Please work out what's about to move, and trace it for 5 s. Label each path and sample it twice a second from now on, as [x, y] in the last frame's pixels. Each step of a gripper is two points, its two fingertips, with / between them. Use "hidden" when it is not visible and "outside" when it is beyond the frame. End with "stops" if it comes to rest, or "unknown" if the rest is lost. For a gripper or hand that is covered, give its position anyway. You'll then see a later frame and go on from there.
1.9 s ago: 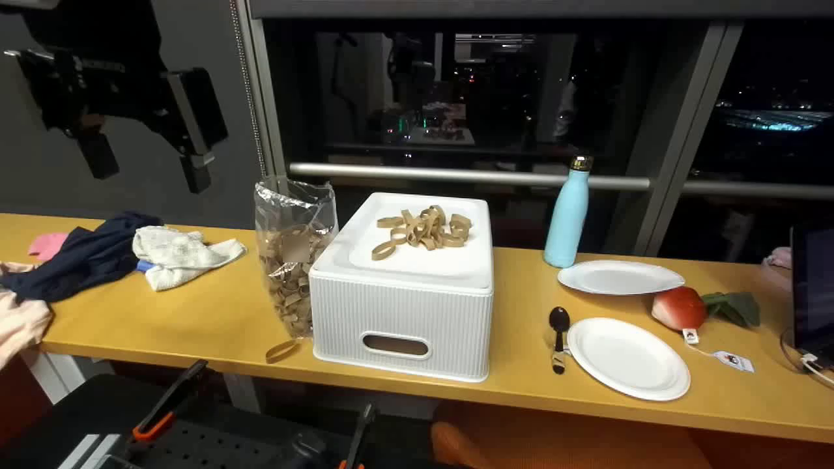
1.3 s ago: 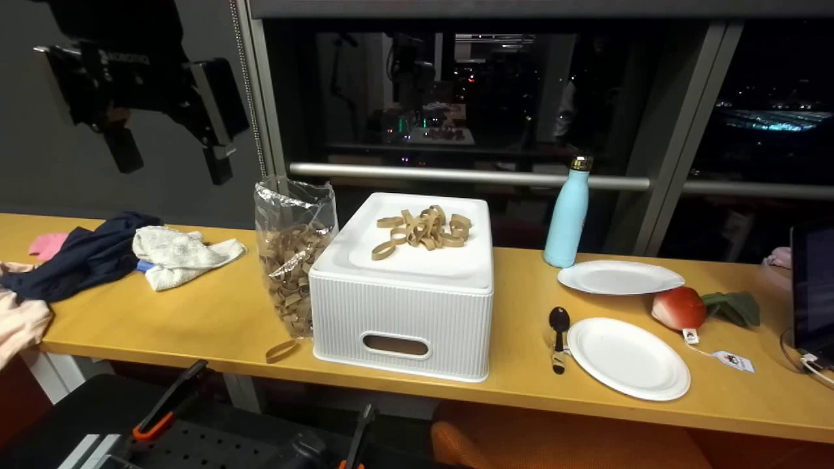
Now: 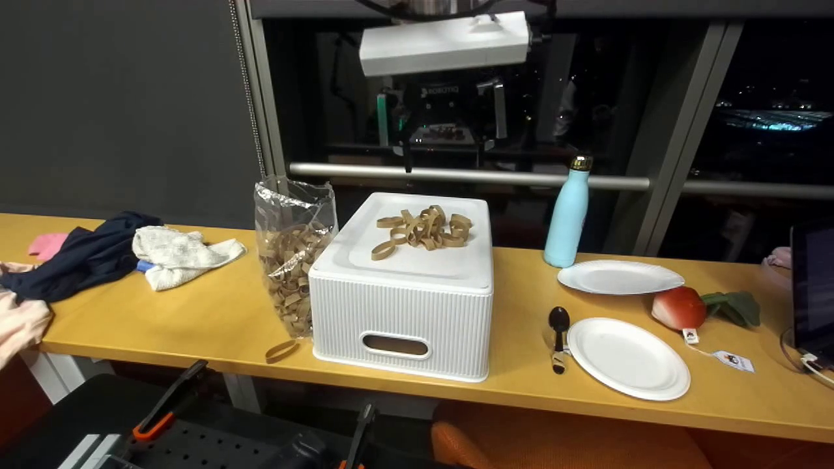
first bunch of tan rubber bands: [431, 220] [431, 220] [431, 220] [431, 220] [435, 223] [435, 223] [413, 185] [370, 155] [331, 147] [311, 147] [305, 156]
gripper: [482, 166]/[416, 171] [482, 188]/[426, 191] [468, 213]/[418, 214] [466, 226]/[419, 226] [450, 230]/[428, 230] [438, 225]/[437, 225] [425, 186]/[423, 186] [370, 146]/[368, 146] [328, 142]/[326, 142] [308, 140]/[307, 140] [305, 152]/[304, 152]

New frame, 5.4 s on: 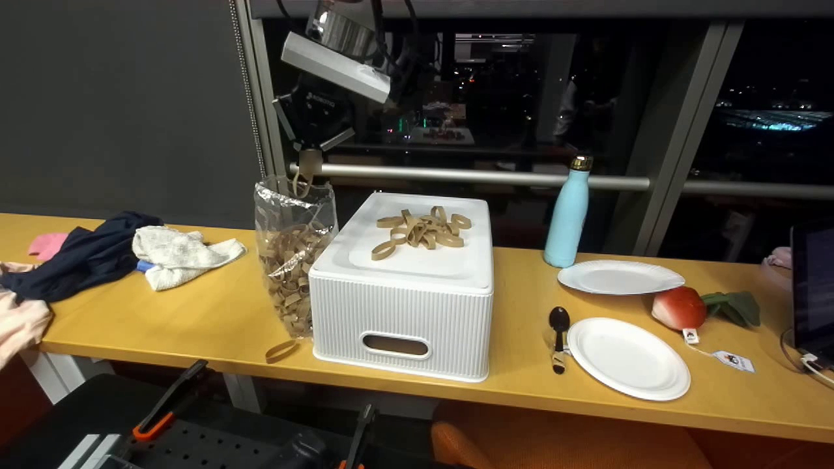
first bunch of tan rubber bands: [306, 172] [297, 177] [288, 181] [273, 177] [275, 178] [293, 186] [311, 190] [314, 195] [313, 200] [308, 224] [305, 238]
gripper: [304, 167]/[302, 166] [301, 175]/[299, 175] [278, 177]/[277, 176] [261, 174]/[259, 173] [266, 181]/[263, 180] [285, 188]/[283, 187] [308, 193]/[306, 193] [310, 199]/[308, 198] [307, 204]/[305, 203] [321, 201]/[291, 190] [345, 169]/[294, 152]

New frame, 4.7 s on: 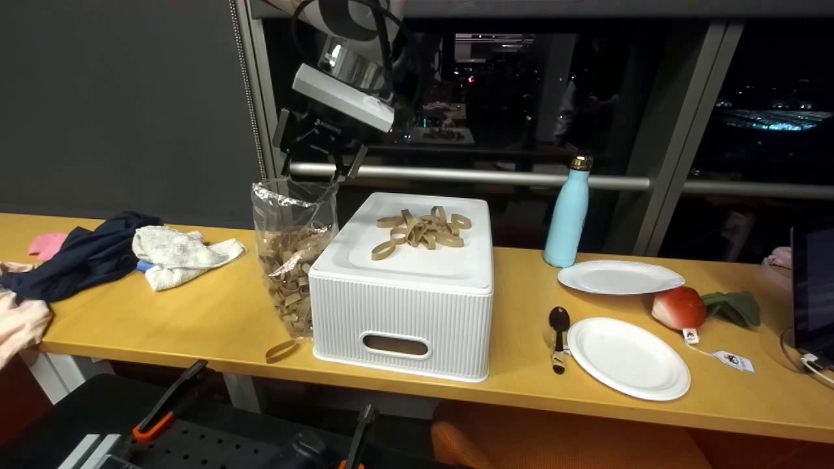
gripper: [329, 192]/[287, 176] [369, 158]/[316, 142] [421, 195]/[366, 186] [444, 230]/[391, 232] [451, 235]/[400, 243] [466, 235]/[417, 248] [465, 227]/[419, 241] [444, 210]/[399, 221] [451, 217]/[407, 225] [451, 220]/[408, 229] [436, 221]/[414, 225]

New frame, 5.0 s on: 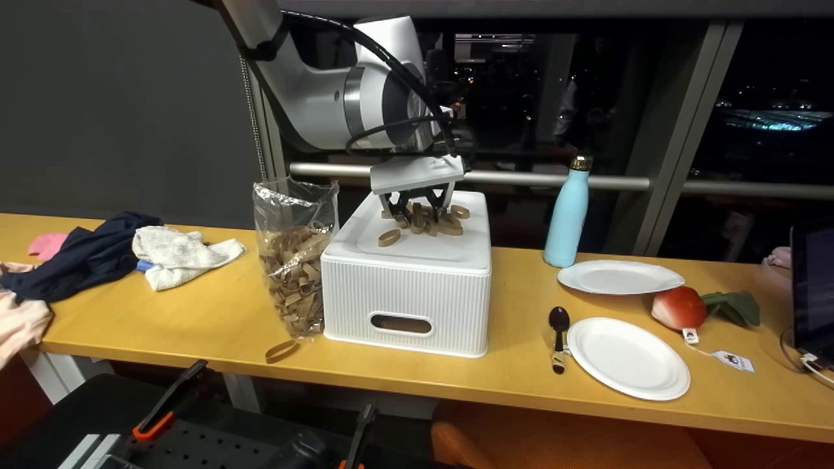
second bunch of tan rubber bands: [421, 218] [404, 202] [384, 184] [344, 146] [313, 134] [300, 153] [289, 175] [284, 181] [276, 179] [281, 181] [286, 183]
gripper: [436, 221]/[414, 225] [414, 217]/[411, 217] [396, 182]/[393, 183] [358, 135]/[356, 135] [319, 134]/[316, 134] [303, 151]/[300, 151] [294, 175]/[291, 175] [286, 183]/[283, 182] [282, 181]/[279, 180] [281, 182]/[278, 181] [290, 185]/[287, 185]

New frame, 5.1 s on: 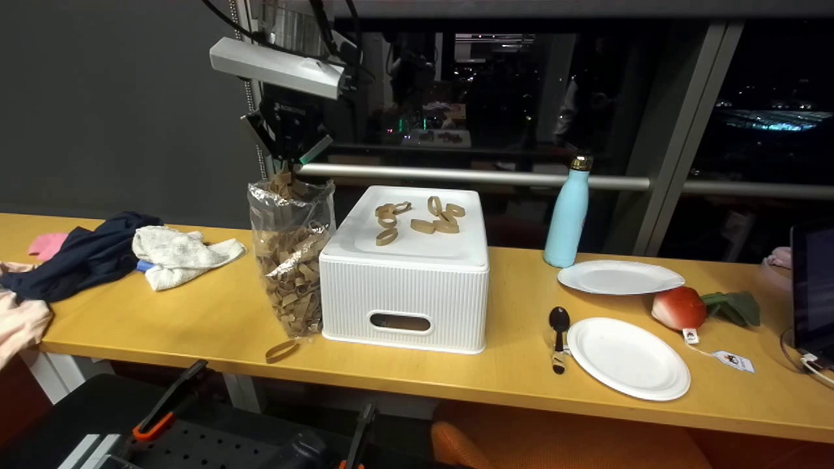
second bunch of tan rubber bands: [287, 184] [292, 187] [296, 190] [299, 197] [297, 212] [295, 227] [294, 234] stops
gripper: [291, 184]/[288, 184] [297, 181]/[294, 181] [302, 188]/[299, 188] [308, 192]/[298, 190] [320, 191]/[291, 187] [345, 170]/[292, 163] [404, 165]/[349, 161] [441, 183]/[387, 183] [454, 215]/[404, 217] [462, 222]/[415, 225] [465, 221]/[420, 226]

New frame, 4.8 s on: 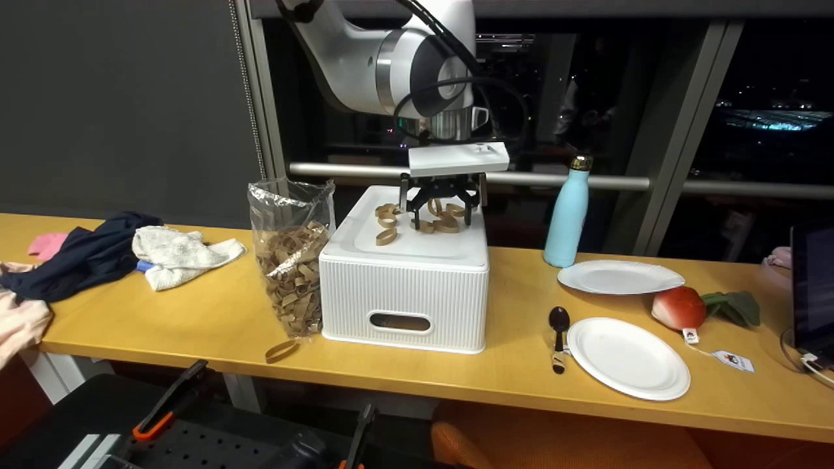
third bunch of tan rubber bands: [438, 225] [435, 225] [434, 225] [434, 225] [427, 220] [409, 206] [372, 175] [336, 159] [322, 173] [313, 188] [304, 210]
gripper: [466, 223]/[421, 228] [460, 218]/[415, 223] [457, 221]/[413, 226] [446, 225]/[420, 228] [428, 223]/[426, 223] [412, 210]/[411, 210] [376, 173]/[374, 173] [329, 143]/[328, 143] [323, 173]/[321, 173] [313, 184]/[311, 184] [306, 187]/[300, 187]

